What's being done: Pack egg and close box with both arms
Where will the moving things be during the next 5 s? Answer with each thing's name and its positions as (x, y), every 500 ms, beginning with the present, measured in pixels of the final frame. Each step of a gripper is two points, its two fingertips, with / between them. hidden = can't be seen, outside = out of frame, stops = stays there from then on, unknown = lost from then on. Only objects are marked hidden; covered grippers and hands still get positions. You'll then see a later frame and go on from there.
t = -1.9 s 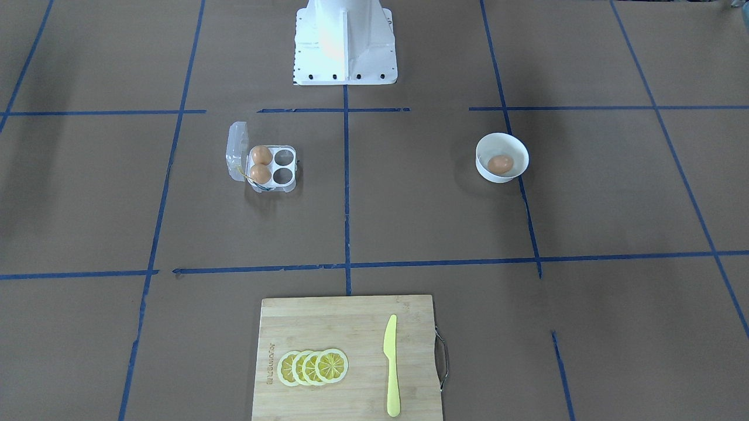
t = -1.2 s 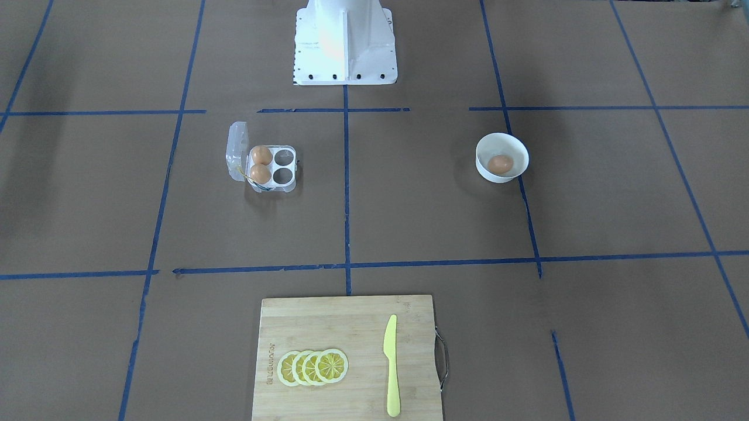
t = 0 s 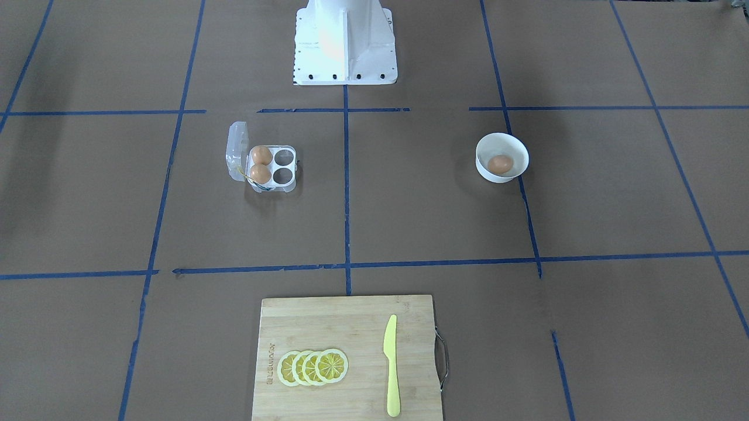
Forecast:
robot's left gripper: outside outside/(735, 131) (706, 155)/(665, 134) (608, 158)/(574, 131) (534, 151)/(510, 123) (517, 153)/(498, 128) (514, 158)/(497, 135) (511, 166)/(493, 143) (510, 170)/(493, 148) (508, 174)/(491, 152) (505, 175)/(490, 155)

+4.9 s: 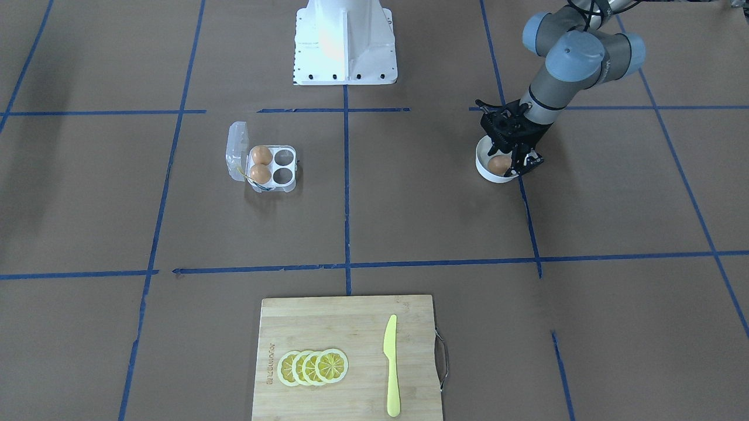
brown egg: (500, 164) (500, 164) (500, 164) (499, 160) (495, 152) (452, 150) (383, 153) (344, 154) (316, 153) (288, 152) (281, 154)
robot's left gripper: (505, 175)/(490, 155) (507, 175)/(491, 155) (508, 175)/(493, 156) (507, 173)/(496, 158) (510, 160)/(497, 145) (466, 161)/(450, 147) (366, 158)/(348, 146) (292, 151)/(272, 142) (283, 152)/(263, 145) (289, 153)/(268, 147) (299, 154)/(265, 144)

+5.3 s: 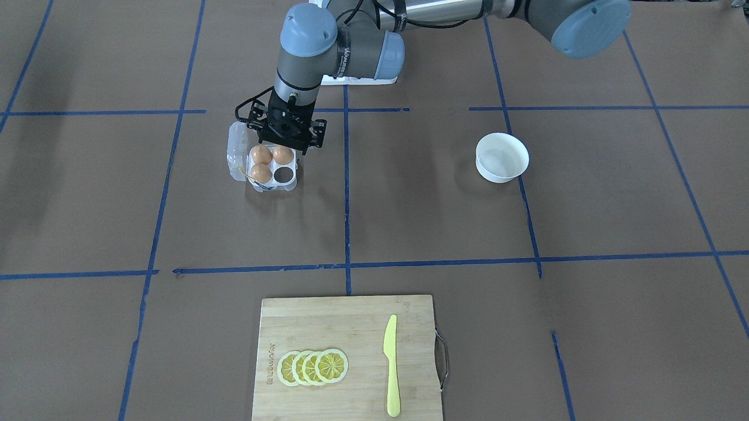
robot's left gripper: (301, 153)/(261, 142) (341, 148)/(302, 136) (408, 153)/(369, 140) (470, 167)/(430, 153) (554, 183)/(510, 167) (671, 174)/(625, 154) outside/(725, 146) outside outside outside outside/(746, 110)
robot's right gripper: outside outside (102, 163)/(61, 173) (256, 163)/(220, 170) (309, 137)/(269, 144) (261, 124)/(217, 129) (111, 125)/(65, 129) outside outside outside outside

